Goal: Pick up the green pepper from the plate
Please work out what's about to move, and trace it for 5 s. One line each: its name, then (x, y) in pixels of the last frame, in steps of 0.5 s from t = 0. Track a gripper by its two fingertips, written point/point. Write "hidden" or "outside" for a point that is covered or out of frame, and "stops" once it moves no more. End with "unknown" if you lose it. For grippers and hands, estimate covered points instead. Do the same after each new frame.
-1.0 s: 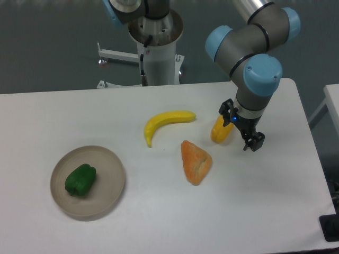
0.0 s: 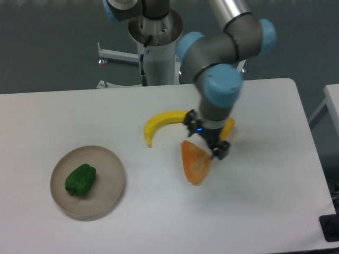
green pepper: (81, 180) (81, 180) (81, 180) (81, 180) (81, 180) (81, 180) (107, 175) (136, 170) (169, 164) (215, 151) (229, 145)
gripper: (210, 156)/(189, 136) (156, 160)/(134, 141) (111, 160)/(87, 145) (98, 174)/(72, 160) (96, 174)/(70, 162) (95, 180)/(69, 168) (87, 182)/(78, 178) (102, 172)/(100, 171) (176, 161)/(173, 161) (226, 149)/(224, 148) (238, 142)/(236, 140)

